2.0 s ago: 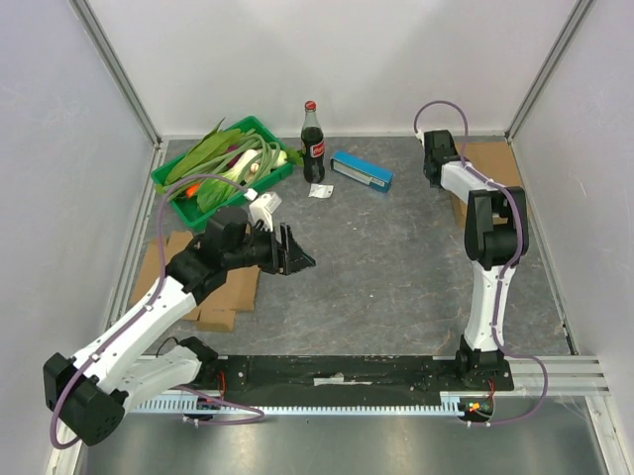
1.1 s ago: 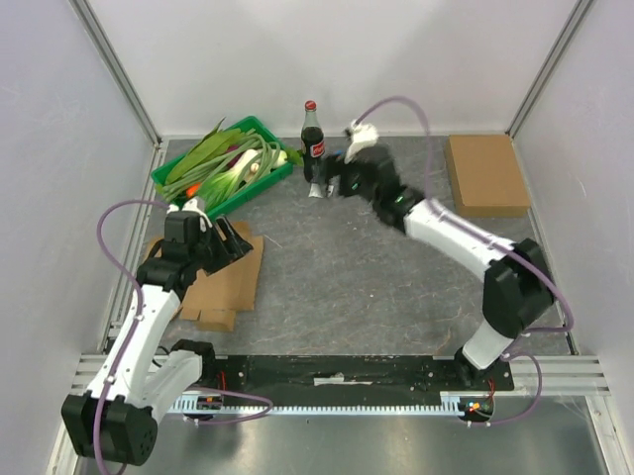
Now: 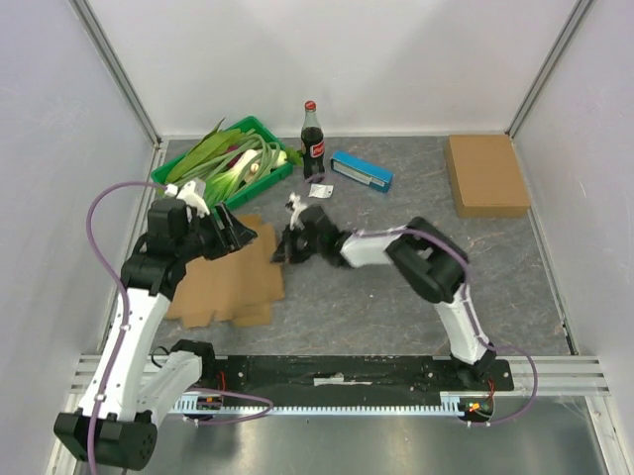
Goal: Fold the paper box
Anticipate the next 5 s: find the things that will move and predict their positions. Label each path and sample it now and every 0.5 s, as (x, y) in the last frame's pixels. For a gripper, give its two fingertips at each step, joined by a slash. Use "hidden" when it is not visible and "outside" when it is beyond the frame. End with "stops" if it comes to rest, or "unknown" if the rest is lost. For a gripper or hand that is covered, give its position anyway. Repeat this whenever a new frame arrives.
brown cardboard box blank: (224, 271) (329, 302) (333, 307) (325, 299) (320, 290) (319, 278) stops
robot's left gripper: (236, 241)/(255, 234) (289, 204)/(306, 206) (323, 227)/(331, 232) (327, 237)/(328, 239) (331, 236)/(343, 242) (319, 233)/(334, 240) (287, 248)/(301, 249) (286, 240)/(301, 242) (283, 239)/(300, 241) (294, 243)/(303, 244) (286, 238)/(302, 240)
robot's right gripper: (274, 258)/(274, 258) (352, 257)/(352, 257) (348, 257)/(348, 257) (348, 249)/(348, 249) (347, 247)/(347, 247) (352, 242)/(352, 242) stops

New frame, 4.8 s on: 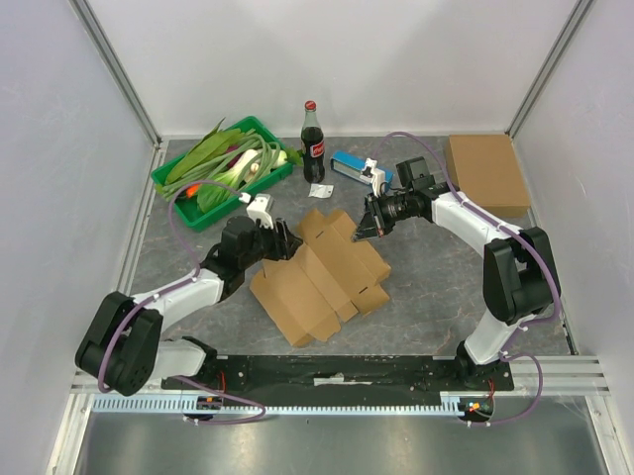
brown cardboard box blank: (320, 277) (324, 274) (336, 278) (346, 284) (347, 298) (344, 305) (345, 290) (346, 276) (344, 276) (343, 279) (349, 289)
robot's left gripper: (287, 238)/(301, 240) (300, 244)/(302, 245) (318, 260)/(322, 261) (287, 237)/(301, 239) (303, 243)/(310, 245) (293, 241)/(302, 239) (303, 228)/(311, 226) (302, 248)/(310, 245) (304, 261)/(304, 261) (307, 253)/(308, 253) (294, 261)/(301, 259)
robot's right gripper: (353, 238)/(353, 238) (353, 237)/(353, 237) (348, 241)/(348, 241) (356, 238)/(356, 238) (354, 252)/(354, 252) (358, 251)/(358, 251) (361, 235)/(361, 235) (361, 228)/(361, 228) (357, 224)/(357, 224) (344, 240)/(344, 240) (354, 238)/(354, 238)

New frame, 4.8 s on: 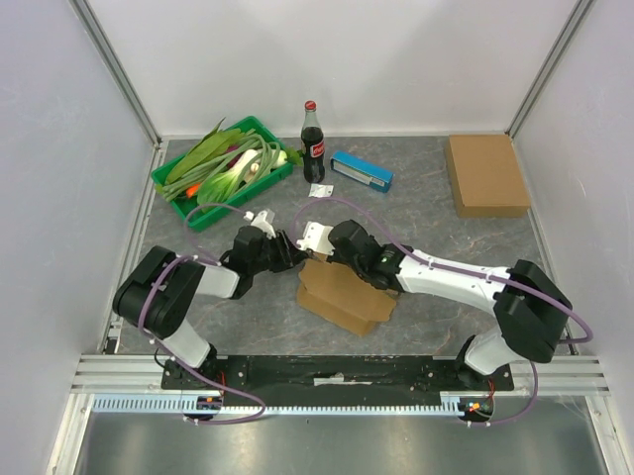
brown cardboard box blank: (349, 289) (350, 288) (351, 288) (350, 285) (336, 270) (331, 266) (331, 266) (337, 265) (344, 265) (350, 263) (354, 257)
robot's left gripper: (299, 256)/(307, 254) (295, 238)/(303, 240) (319, 228)/(325, 233) (325, 229)/(330, 233) (320, 223)/(320, 223) (315, 218)/(315, 218) (309, 219)/(309, 219) (306, 220)/(306, 220) (306, 222)/(306, 222) (279, 226)/(300, 229) (286, 240)/(300, 238)
robot's right gripper: (353, 239)/(353, 239) (354, 237)/(354, 237) (352, 236)/(352, 236) (352, 233)/(352, 233) (349, 239)/(362, 219) (341, 220)/(364, 232) (336, 212)/(339, 233) (340, 216)/(341, 229) (337, 221)/(337, 221) (352, 232)/(352, 232) (356, 222)/(356, 222)

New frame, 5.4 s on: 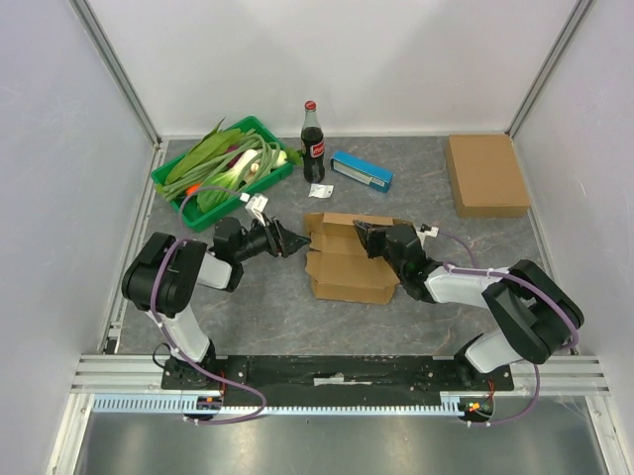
brown cardboard box blank: (354, 257) (355, 257) (354, 251) (361, 258) (363, 259) (361, 255) (360, 257) (361, 260) (361, 261) (361, 260) (365, 269)
robot's left gripper: (300, 235)/(310, 239) (301, 215)/(311, 222) (285, 202)/(289, 201) (317, 223)/(319, 223) (319, 239)/(324, 239) (314, 235)/(323, 235) (304, 240)/(313, 239) (312, 245)/(322, 246) (312, 237)/(341, 239) (316, 244)/(337, 248) (320, 253)/(334, 257)
robot's right gripper: (356, 222)/(356, 222) (355, 221)/(355, 221) (357, 217)/(357, 217) (357, 218)/(357, 218) (359, 219)/(359, 219) (360, 215)/(360, 215) (355, 225)/(355, 225) (357, 226)/(357, 226) (357, 222)/(357, 222) (357, 221)/(357, 221) (364, 232)/(364, 232)

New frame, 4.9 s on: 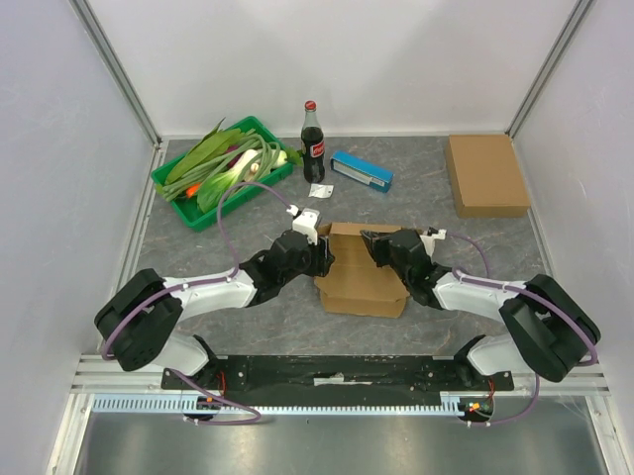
robot's left gripper: (319, 252)/(333, 257) (295, 233)/(309, 235) (303, 238)/(308, 237) (324, 243)/(328, 243) (324, 254)/(335, 257) (323, 254)/(332, 257) (308, 247)/(323, 253) (331, 248)/(337, 253) (335, 250)/(339, 253) (329, 256)/(336, 261) (329, 258)/(338, 263)
robot's right gripper: (363, 232)/(363, 232) (365, 230)/(365, 230) (364, 228)/(364, 228) (364, 228)/(364, 228) (366, 233)/(366, 233) (368, 238)/(368, 238) (368, 238)/(368, 238) (366, 238)/(366, 238) (367, 238)/(367, 238) (366, 246)/(366, 246) (366, 249)/(366, 249)

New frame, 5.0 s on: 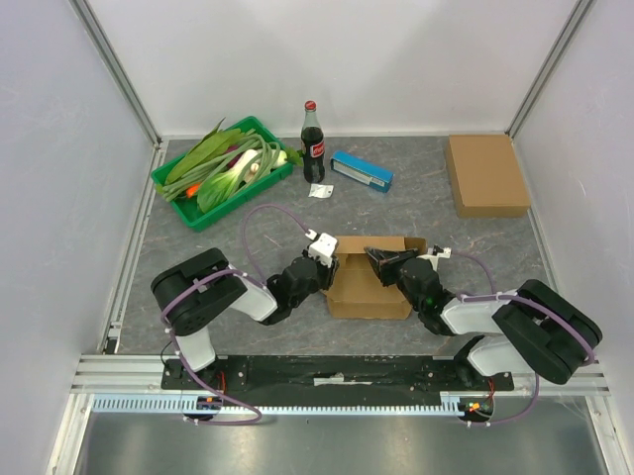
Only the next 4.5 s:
brown cardboard box blank: (371, 277) (371, 276) (371, 275) (371, 274) (367, 272) (363, 271) (356, 267) (352, 267) (348, 266) (342, 265)
robot's left gripper: (330, 258)/(338, 263) (334, 250)/(342, 253) (335, 246)/(340, 248) (336, 244)/(336, 244) (312, 254)/(339, 260) (299, 238)/(320, 240) (303, 241)/(321, 246) (308, 254)/(318, 255) (307, 245)/(307, 245) (301, 242)/(301, 242)
robot's right gripper: (366, 249)/(366, 249) (366, 247)/(366, 247) (366, 246)/(366, 246) (365, 245)/(365, 245) (365, 246)/(365, 246) (357, 243)/(357, 243) (341, 237)/(341, 237) (342, 237)/(342, 237) (341, 238)/(347, 249) (364, 228)/(385, 224)

